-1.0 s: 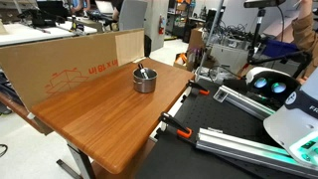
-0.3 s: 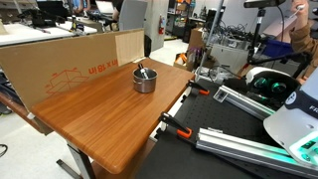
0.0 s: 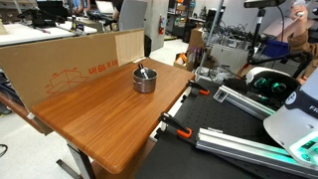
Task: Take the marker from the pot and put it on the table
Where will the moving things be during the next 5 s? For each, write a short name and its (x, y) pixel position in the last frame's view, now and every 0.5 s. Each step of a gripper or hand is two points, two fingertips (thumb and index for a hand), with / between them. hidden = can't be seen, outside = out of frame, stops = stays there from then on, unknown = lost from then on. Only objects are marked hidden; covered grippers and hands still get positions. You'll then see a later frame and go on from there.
black and white marker: (145, 75) (145, 75) (145, 75) (145, 75) (145, 75) (145, 75) (145, 75) (145, 73) (146, 68) (147, 64) (150, 63)
human hand: (300, 12)/(291, 11) (297, 25)/(288, 23) (296, 35)/(287, 33) (297, 44)/(286, 43) (296, 47)/(286, 47) (293, 48)/(283, 46) (293, 47)/(283, 45) (296, 41)/(285, 37) (298, 31)/(288, 26) (299, 23)/(288, 20) (296, 26)/(284, 24)
gripper: (185, 6)/outside (175, 24)/(159, 22) (163, 40)/(146, 42) (156, 52)/(139, 56) (151, 61)/(134, 68) (147, 65)/(133, 72) (142, 67)/(138, 69) (142, 66)/(138, 68) (140, 58)/(136, 60) (139, 49)/(134, 50) (141, 51)/(137, 53)

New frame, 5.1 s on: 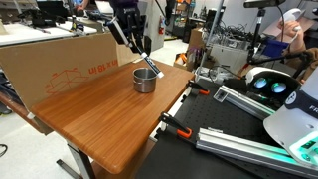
black and white marker: (151, 63) (147, 66) (140, 73) (134, 83) (132, 92) (134, 93) stops
human hand: (296, 27)/(283, 24) (288, 38)/(275, 36) (284, 48)/(270, 46) (287, 57)/(274, 56) (293, 64)/(280, 63) (294, 64)/(280, 63) (295, 59)/(282, 58) (296, 47)/(285, 46) (309, 21)/(296, 19) (310, 6)/(301, 6) (288, 51)/(278, 50)
gripper: (141, 51)/(137, 54) (136, 54)/(132, 57) (130, 63)/(125, 65) (124, 74)/(119, 77) (122, 86)/(119, 89) (123, 86)/(117, 92) (124, 79)/(111, 93) (123, 77)/(110, 92) (116, 67)/(101, 82) (108, 47)/(90, 60) (117, 39)/(99, 52)

